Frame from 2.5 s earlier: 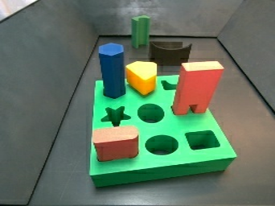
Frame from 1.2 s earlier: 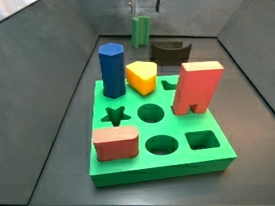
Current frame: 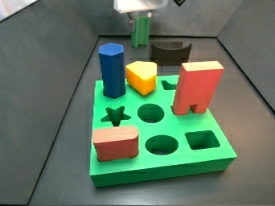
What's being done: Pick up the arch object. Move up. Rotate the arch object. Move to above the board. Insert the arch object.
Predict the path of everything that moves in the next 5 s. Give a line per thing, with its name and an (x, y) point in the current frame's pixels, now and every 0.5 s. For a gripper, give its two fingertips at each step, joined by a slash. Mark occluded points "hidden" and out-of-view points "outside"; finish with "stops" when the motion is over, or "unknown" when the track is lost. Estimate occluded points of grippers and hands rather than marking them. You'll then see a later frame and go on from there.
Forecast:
green arch block: (140, 31) (141, 31) (141, 30) (142, 20) (137, 12) (124, 2) (121, 0) stops
gripper: (146, 29)/(136, 31) (146, 28)/(138, 30) (146, 27)/(138, 29) (146, 17)/(138, 19) (141, 9)/(132, 11) outside outside outside outside outside outside

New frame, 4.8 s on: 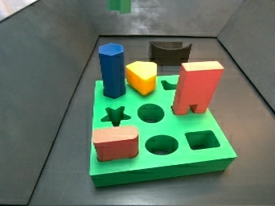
green arch block: (119, 0) (119, 0) (119, 0) (118, 0) (118, 0) (118, 0) (119, 0) (120, 4) (120, 13) (120, 23) (120, 32)
gripper: outside outside outside outside outside outside outside outside outside (115, 21)/(128, 21) (117, 38)/(128, 39)

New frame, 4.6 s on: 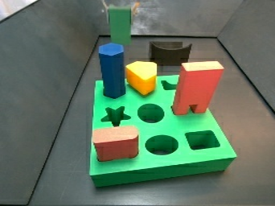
green arch block: (120, 25) (120, 34) (121, 44) stops
gripper: (115, 25)/(128, 25) (117, 42)/(128, 42) (117, 46)/(129, 46) (110, 38)/(137, 37) (108, 21)/(136, 21) (108, 22)/(135, 19) (110, 24)/(133, 18) (114, 25)/(129, 17) (119, 25)/(125, 16) (124, 25)/(121, 16) (129, 25)/(116, 17)

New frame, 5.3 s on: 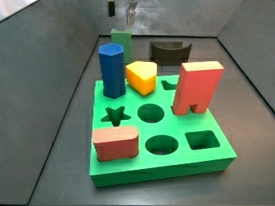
green arch block: (121, 46) (121, 46) (121, 46) (121, 46) (121, 46) (121, 41) (120, 23) (119, 7) hidden hidden hidden
gripper: (131, 24)/(114, 17) (134, 23)/(110, 19) (136, 21)/(108, 20) (135, 27)/(108, 26) (135, 44)/(109, 43) (128, 41)/(117, 41) (127, 23)/(116, 23) (126, 2)/(114, 2) outside outside outside

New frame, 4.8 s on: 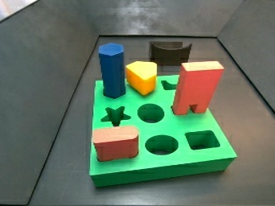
green arch block: hidden hidden hidden hidden hidden (180, 1) (195, 8) (203, 22) (200, 36) (192, 52) (185, 62)
gripper: outside outside outside outside outside outside (207, 1)/(184, 2) (212, 21)/(192, 23) (209, 36)/(191, 38) (201, 56)/(184, 57) (191, 62)/(174, 62)

